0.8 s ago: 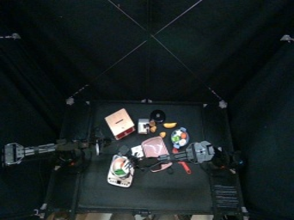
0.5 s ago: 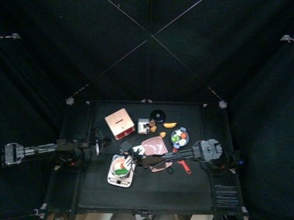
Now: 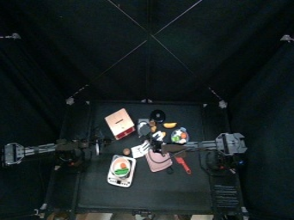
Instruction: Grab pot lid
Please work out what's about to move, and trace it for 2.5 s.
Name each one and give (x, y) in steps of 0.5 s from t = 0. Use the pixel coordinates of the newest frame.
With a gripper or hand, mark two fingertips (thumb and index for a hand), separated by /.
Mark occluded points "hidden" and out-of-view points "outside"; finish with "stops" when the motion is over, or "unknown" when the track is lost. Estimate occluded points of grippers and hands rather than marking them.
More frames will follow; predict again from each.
human hand: outside (175, 218)/(188, 215) (171, 218)/(186, 214) (167, 217)/(182, 213) (167, 215)/(181, 211) (167, 213)/(181, 209)
robot's right gripper: (138, 145)/(143, 139) (156, 120)/(162, 117) (154, 110)/(160, 108) (153, 114)/(160, 112) (152, 116)/(160, 114) (151, 116)/(159, 114)

